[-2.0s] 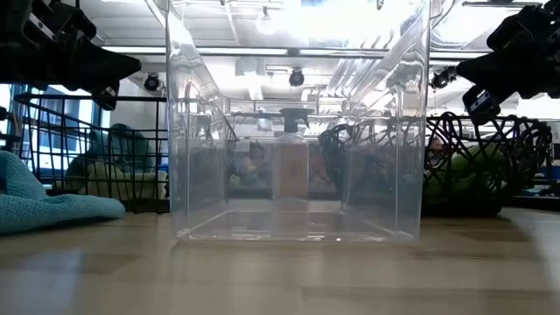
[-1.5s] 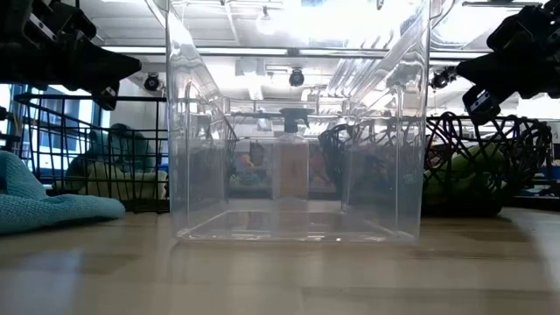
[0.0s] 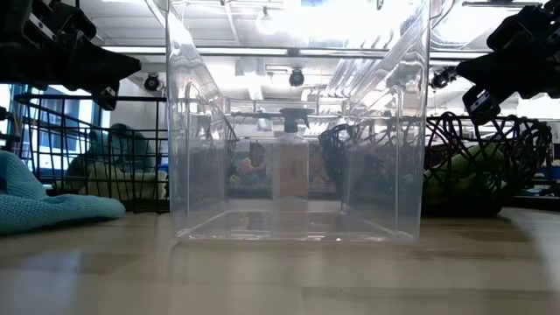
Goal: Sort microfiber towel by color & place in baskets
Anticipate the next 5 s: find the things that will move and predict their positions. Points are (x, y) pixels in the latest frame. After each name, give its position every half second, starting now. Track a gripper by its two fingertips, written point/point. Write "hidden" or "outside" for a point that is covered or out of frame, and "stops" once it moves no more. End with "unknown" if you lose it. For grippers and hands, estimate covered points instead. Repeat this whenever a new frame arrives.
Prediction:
blue microfiber towel: (387, 172) (387, 172) (387, 172) (387, 172) (387, 172) (387, 172) (388, 171) (400, 149) (365, 105) (357, 56) (357, 26)
robot's right gripper: (454, 71)/(454, 71) outside (418, 19)/(418, 25) (408, 110)/(431, 115) (431, 164)/(457, 161) (434, 179)/(460, 176) (446, 171)/(448, 171) (416, 101)/(417, 102) outside outside outside

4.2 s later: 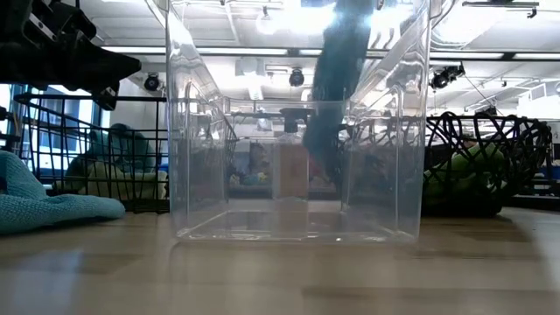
blue microfiber towel: (338, 84) (370, 38) (306, 38) (289, 103) (315, 144) (318, 155) (317, 166) (308, 178) (303, 186) stops
robot's left gripper: (141, 66)/(141, 66) (141, 66)/(141, 66) (141, 66)/(141, 66) (141, 66)/(141, 66) (141, 66)/(141, 66) (141, 66)/(141, 66) (141, 66)/(141, 66) (141, 66)/(141, 66) (134, 1)/(134, 1) (174, 11)/outside (216, 1)/outside
robot's right gripper: outside outside outside outside outside (292, 18)/(291, 20) (306, 35)/(293, 65) outside/(316, 14) (386, 2)/(394, 33) (441, 20)/(453, 45) outside

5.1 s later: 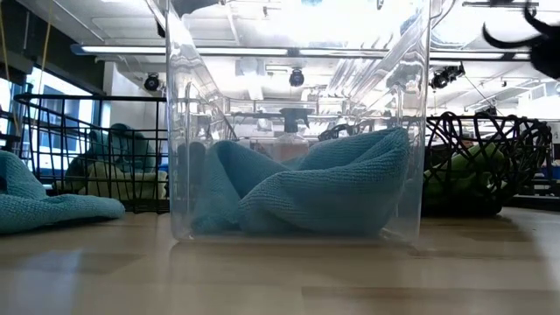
blue microfiber towel: hidden hidden hidden hidden hidden (460, 45) (419, 35) (372, 33) (349, 35) (333, 26) (324, 21)

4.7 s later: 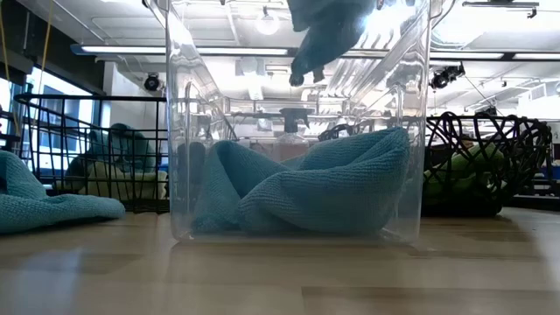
blue microfiber towel: (327, 21) (322, 22) (317, 22) (309, 47) (300, 87) (291, 128) (286, 144) stops
robot's left gripper: outside outside outside outside outside outside outside outside outside outside (153, 51)/(166, 45)
robot's right gripper: outside outside outside outside (312, 84)/(311, 85) (337, 62)/(320, 86) outside/(309, 24) (367, 14)/(365, 37) outside stops

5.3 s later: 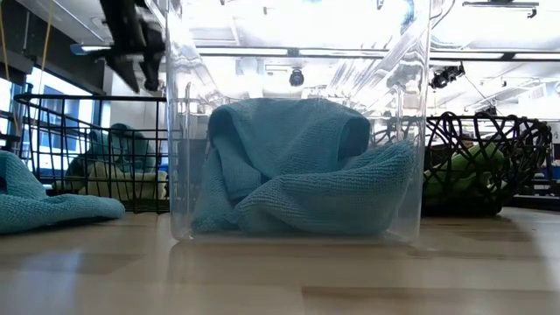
blue microfiber towel: (114, 159) (114, 159) (114, 159) (139, 123) (165, 87) (191, 51) (200, 45) (209, 39) (217, 35) stops
robot's left gripper: (137, 98)/(152, 97) (134, 139)/(150, 140) (132, 154)/(146, 157) (144, 142)/(144, 142) (152, 74)/(152, 74) outside outside outside outside stops
robot's right gripper: outside outside/(357, 9) outside/(359, 17) outside/(359, 17) outside/(359, 17) outside outside outside stops

